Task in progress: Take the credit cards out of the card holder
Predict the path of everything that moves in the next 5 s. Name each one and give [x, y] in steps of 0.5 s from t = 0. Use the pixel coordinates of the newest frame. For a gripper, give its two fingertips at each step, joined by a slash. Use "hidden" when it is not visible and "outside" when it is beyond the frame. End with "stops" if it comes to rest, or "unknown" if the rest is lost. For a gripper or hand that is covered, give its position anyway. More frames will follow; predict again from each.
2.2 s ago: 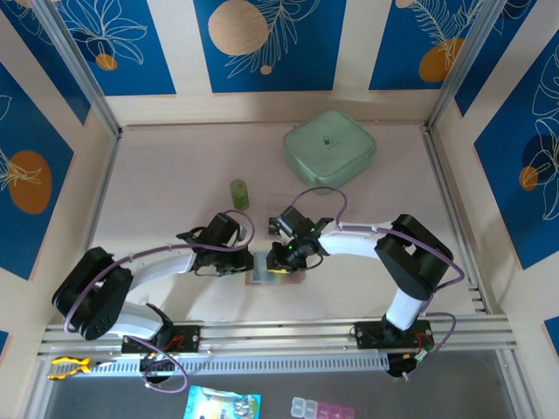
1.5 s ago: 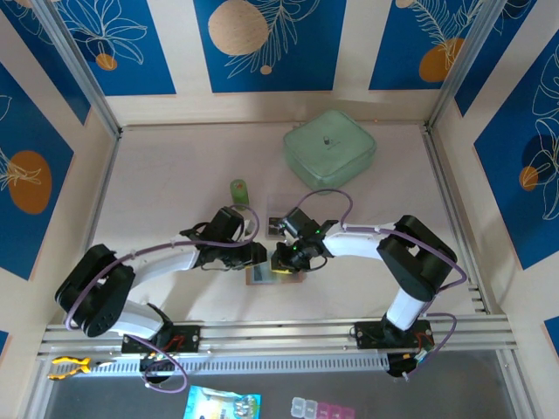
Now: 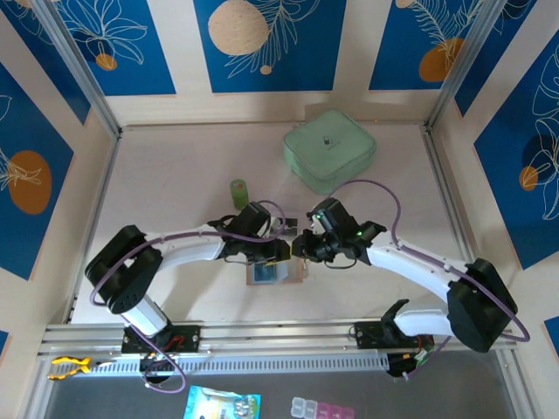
robot's left gripper: [286, 254]/[295, 252] [293, 253]/[302, 251] [284, 251]/[294, 249] [261, 254]/[270, 252] [259, 258]/[262, 257] [258, 262]/[260, 261] [258, 262]/[260, 261] [258, 262]/[260, 261] [258, 262]/[260, 261] [258, 262]/[260, 261] [263, 254]/[264, 254]
robot's right gripper: [300, 239]/[305, 240] [310, 238]/[315, 240] [305, 243]/[310, 244] [282, 244]/[287, 245] [274, 251]/[280, 252] [272, 253]/[278, 254] [273, 252]/[279, 252] [273, 253]/[278, 253] [273, 252]/[279, 253] [278, 253]/[284, 253] [282, 248]/[288, 249]

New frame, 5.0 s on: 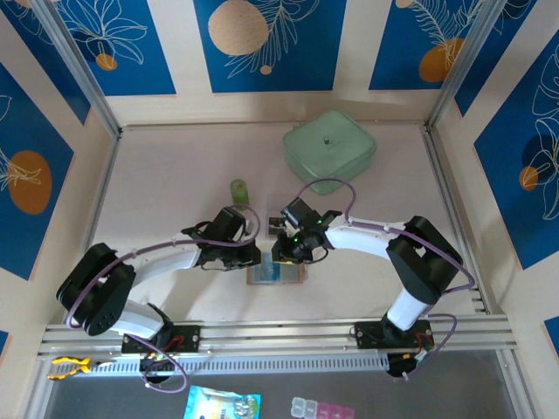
blue credit card: [270, 267] [270, 267] [271, 267] [271, 267] [272, 266] [275, 266] [278, 266] [278, 264] [284, 261] [285, 263] [283, 266]
robot's right gripper: [282, 248]/[288, 249] [282, 248]/[288, 249] [282, 252]/[289, 253] [282, 253]/[286, 254] [283, 252]/[284, 253] [289, 250]/[290, 250] [293, 250]/[294, 250] [288, 248]/[289, 248] [296, 246]/[297, 246] [299, 248]/[300, 248] [293, 252]/[293, 252]

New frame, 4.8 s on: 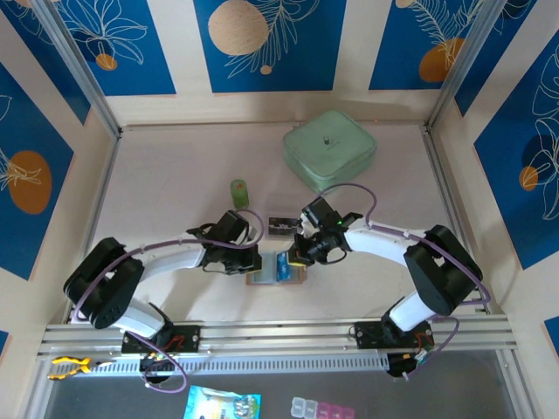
blue credit card: [284, 266] [283, 267] [282, 267] [280, 267] [286, 248] [289, 230] [286, 207] [287, 209] stops
robot's left gripper: [265, 262]/[265, 262] [263, 261]/[263, 261] [263, 261]/[264, 261] [263, 261]/[263, 261] [262, 259]/[263, 259] [259, 258]/[260, 258] [252, 256]/[255, 255] stops
robot's right gripper: [296, 252]/[297, 252] [288, 250]/[291, 251] [288, 253]/[292, 254] [291, 253]/[292, 254] [299, 235]/[299, 234] [304, 217]/[305, 216] [301, 193]/[302, 193] [301, 199]/[301, 199] [298, 200]/[298, 199] [299, 195]/[299, 194] [296, 205]/[296, 205]

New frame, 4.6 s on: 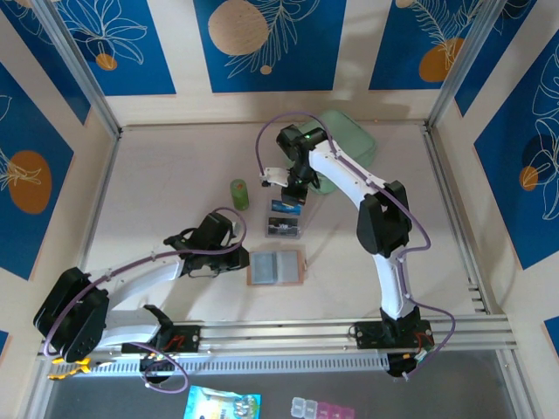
robot's left gripper: [248, 255]/[251, 254] [248, 255]/[251, 255] [247, 255]/[250, 255] [249, 257]/[252, 256] [251, 260]/[252, 260] [254, 260]/[254, 260] [252, 264]/[252, 264] [252, 264]/[252, 264] [252, 264]/[252, 264] [252, 260]/[252, 260] [261, 256]/[265, 255]
robot's right gripper: [298, 196]/[298, 195] [295, 208]/[295, 207] [295, 208]/[296, 203] [293, 202]/[296, 199] [292, 221]/[293, 221] [274, 244]/[282, 244] [269, 251]/[278, 251] [268, 256]/[276, 256] [273, 255]/[281, 255] [278, 256]/[284, 257] [279, 257]/[285, 257]

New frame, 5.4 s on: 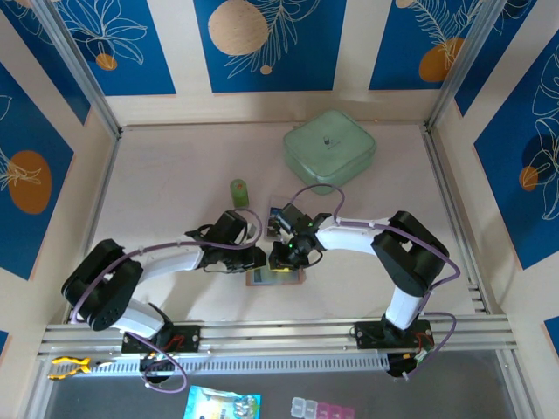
robot's left gripper: [265, 259]/[269, 258] [270, 254]/[274, 253] [283, 253]/[287, 252] [288, 252]/[296, 251] [287, 253]/[298, 250] [286, 251]/[296, 249] [266, 251]/[273, 249] [260, 259]/[261, 259] stops
robot's right gripper: [279, 257]/[284, 257] [282, 249]/[288, 250] [293, 243]/[300, 244] [301, 241]/[308, 243] [303, 242]/[310, 243] [302, 241]/[309, 242] [289, 248]/[295, 248] [275, 252]/[280, 252] [272, 255]/[278, 255] stops

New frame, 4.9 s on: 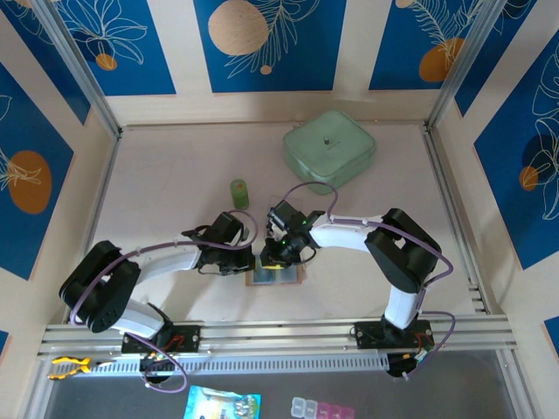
robot's right gripper: [269, 254]/[275, 255] [274, 255]/[280, 255] [278, 254]/[285, 254] [278, 252]/[285, 252] [278, 252]/[285, 253] [276, 254]/[281, 255] [278, 254]/[283, 255] [279, 253]/[285, 254] [279, 255]/[284, 256] [281, 253]/[283, 254] [288, 251]/[290, 252]

